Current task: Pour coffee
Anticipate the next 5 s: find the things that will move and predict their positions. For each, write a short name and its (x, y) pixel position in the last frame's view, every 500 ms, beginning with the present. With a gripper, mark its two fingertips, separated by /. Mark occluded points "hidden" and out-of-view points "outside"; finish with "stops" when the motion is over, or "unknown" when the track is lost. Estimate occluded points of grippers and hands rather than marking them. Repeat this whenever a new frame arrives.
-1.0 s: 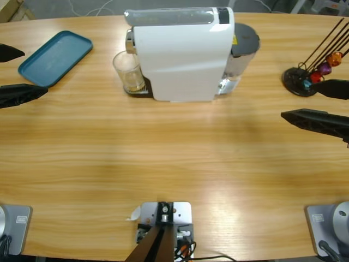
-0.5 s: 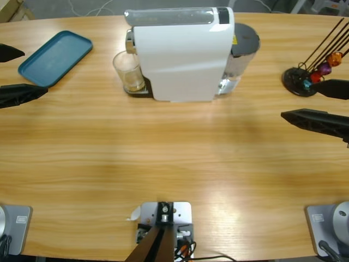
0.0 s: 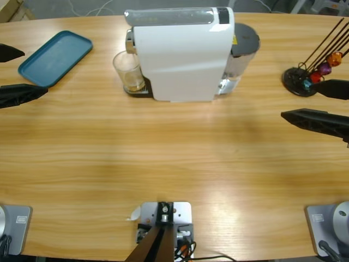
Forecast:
clear glass cup: (129, 71) (129, 71) (129, 71) (129, 71) (129, 71) (129, 71) (129, 71) (129, 71) (129, 71) (129, 71) (123, 66)
robot's left gripper: outside/(19, 85) outside/(19, 85) outside/(19, 86) (7, 51)/(29, 87) (62, 44)/(81, 74) (96, 45)/(112, 70) (105, 49)/(120, 73) (111, 47)/(125, 69) (117, 50)/(130, 71) (121, 56)/(127, 65) (121, 57)/(125, 63)
robot's right gripper: (296, 114)/(321, 88) (296, 114)/(321, 88) (296, 114)/(321, 88) (296, 114)/(321, 88) (296, 113)/(321, 87) (287, 117)/(312, 92) (280, 121)/(304, 96) (276, 121)/(300, 97) (274, 122)/(298, 98) stops

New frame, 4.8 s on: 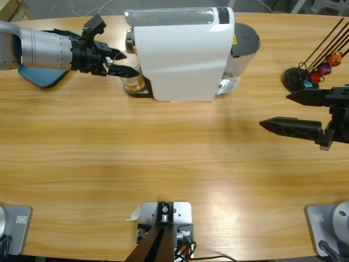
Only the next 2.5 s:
clear glass cup: (129, 71) (113, 57) (41, 35) (45, 46) (50, 46) (50, 46)
robot's left gripper: (122, 57)/(126, 64) (100, 43)/(105, 48) (24, 24)/(33, 26) (30, 37)/(39, 37) (28, 38)/(53, 37) outside/(13, 16)

